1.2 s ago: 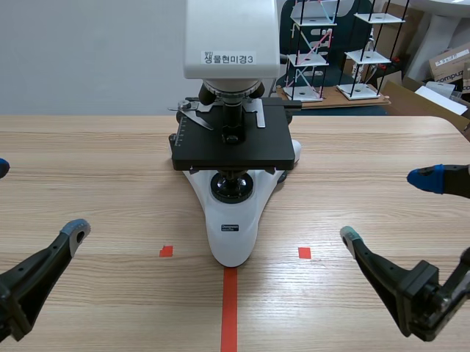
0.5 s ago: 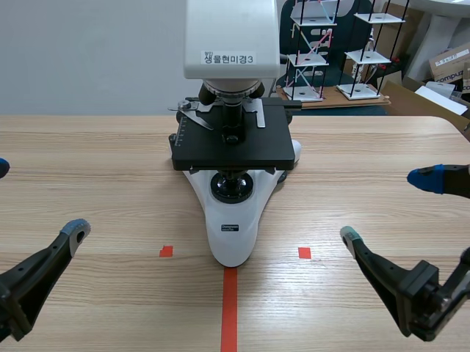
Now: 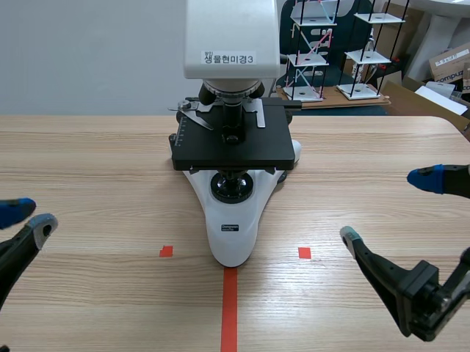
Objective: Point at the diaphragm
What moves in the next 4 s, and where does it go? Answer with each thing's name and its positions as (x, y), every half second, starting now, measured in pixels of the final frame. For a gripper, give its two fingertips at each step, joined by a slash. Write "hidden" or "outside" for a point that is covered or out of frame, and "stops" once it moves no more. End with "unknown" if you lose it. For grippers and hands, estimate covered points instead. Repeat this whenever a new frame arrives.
robot's left gripper: (32, 210)/(45, 219) (87, 256)/(87, 256) (144, 249)/(144, 249) (170, 232)/(170, 232) (203, 224)/(203, 224) (200, 213)/(200, 213) stops

